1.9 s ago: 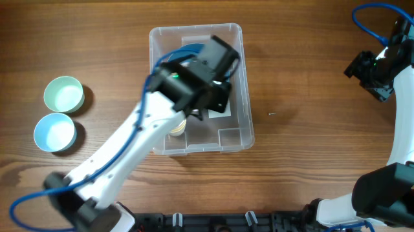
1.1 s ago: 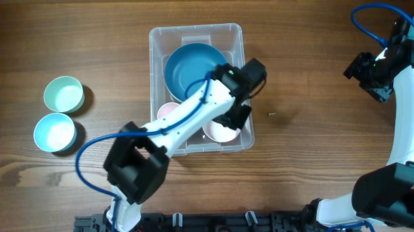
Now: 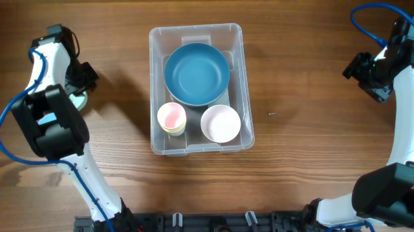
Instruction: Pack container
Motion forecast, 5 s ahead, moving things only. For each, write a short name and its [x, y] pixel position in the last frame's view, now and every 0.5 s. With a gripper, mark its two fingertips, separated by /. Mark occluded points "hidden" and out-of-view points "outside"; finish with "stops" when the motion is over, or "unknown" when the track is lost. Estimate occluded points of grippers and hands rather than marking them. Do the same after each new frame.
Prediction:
mint green bowl: [68, 96] [114, 70] [197, 102] [220, 120] stops
light blue bowl: [55, 132] [53, 140] [52, 142] [52, 142] [53, 141] [56, 142] [65, 146] [207, 96] [211, 105] [220, 121] [220, 120]
robot's left gripper: [86, 95]/[92, 91] [111, 72]/[111, 72] [231, 114]/[231, 114] [222, 117]/[236, 124] [45, 103]/[65, 89] [71, 144]/[85, 130] [80, 134]/[80, 134] [224, 98]/[224, 98] [233, 112]/[233, 112] [222, 108]/[238, 117] [197, 108]/[211, 113]

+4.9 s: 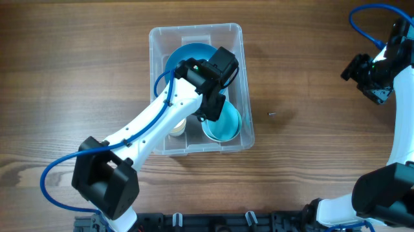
robot's left gripper: [197, 108]/[211, 114] [203, 115]/[210, 117] [197, 113]/[215, 119] [160, 59]/[187, 60] [113, 56]/[148, 46] [103, 139]/[141, 132] [99, 153]/[135, 147] [98, 154]/[134, 147] [98, 154]/[134, 147] [98, 154]/[134, 147] [81, 130]/[119, 120]
robot's right gripper: [344, 77]/[364, 92] [344, 77]/[364, 92] [344, 77]/[364, 92] [297, 45]/[326, 52] [277, 43]/[312, 48] [293, 116]/[327, 124] [289, 118]/[323, 126] [286, 113]/[326, 103] [291, 119]/[328, 114] stops

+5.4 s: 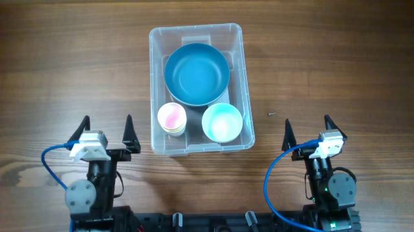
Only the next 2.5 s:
robot's left gripper: [89, 116]/[127, 116] [104, 118]/[141, 122] [109, 121]/[144, 126] stops

